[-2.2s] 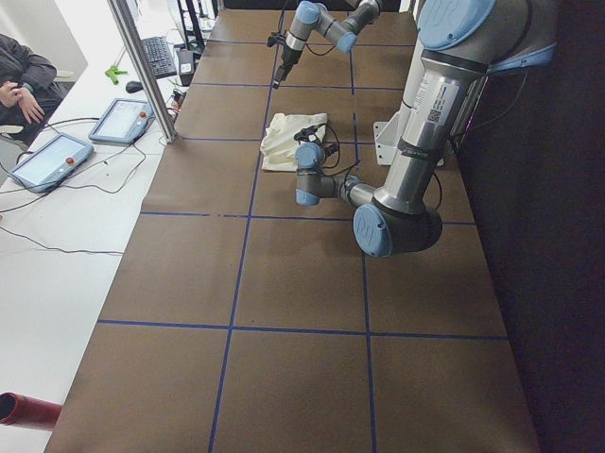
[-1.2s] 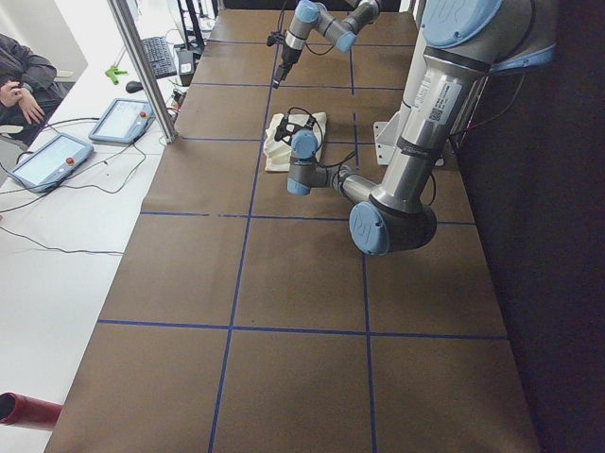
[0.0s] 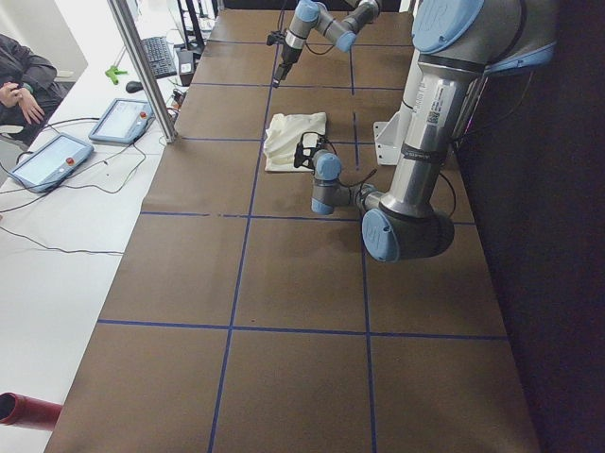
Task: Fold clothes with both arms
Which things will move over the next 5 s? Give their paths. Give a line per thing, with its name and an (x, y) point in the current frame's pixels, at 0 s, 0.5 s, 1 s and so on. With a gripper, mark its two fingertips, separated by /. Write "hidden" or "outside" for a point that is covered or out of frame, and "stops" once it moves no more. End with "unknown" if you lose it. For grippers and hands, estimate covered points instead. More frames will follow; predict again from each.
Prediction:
robot's left gripper: (314, 163)/(318, 142) (303, 156)/(307, 134) (280, 160)/(285, 136) (278, 162)/(283, 137) (278, 162)/(283, 138) (278, 162)/(283, 138) (278, 162)/(283, 137) (277, 162)/(282, 138) (263, 160)/(266, 137) (260, 162)/(264, 140) (268, 162)/(273, 145)
robot's right gripper: (275, 87)/(281, 80) (279, 93)/(286, 86) (286, 109)/(291, 102) (283, 121)/(288, 114) (286, 123)/(290, 117) (287, 120)/(287, 120) (273, 111)/(273, 111) (267, 112)/(268, 111) (253, 99)/(260, 91) (251, 83)/(257, 74) (252, 81)/(258, 73)

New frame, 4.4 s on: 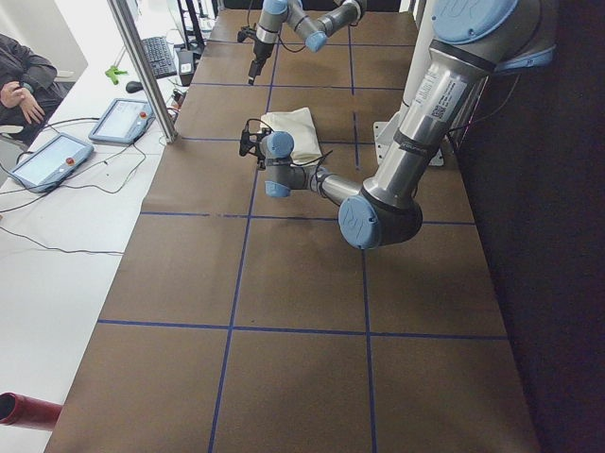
robot's left gripper: (258, 161)/(261, 139) (268, 163)/(273, 143) (269, 159)/(271, 151) (264, 158)/(264, 158) (261, 165)/(261, 164) (243, 177)/(250, 158) (225, 184)/(239, 165) (206, 210)/(229, 195) (207, 267)/(233, 245) (239, 314)/(256, 282) (257, 324)/(270, 291)
robot's right gripper: (250, 84)/(257, 76) (252, 81)/(258, 73) (253, 81)/(259, 72) (254, 79)/(260, 71) (256, 80)/(261, 71) (257, 78)/(262, 68) (256, 60)/(257, 48) (267, 25)/(265, 14) (300, 2)/outside (315, 1)/outside (314, 3)/outside

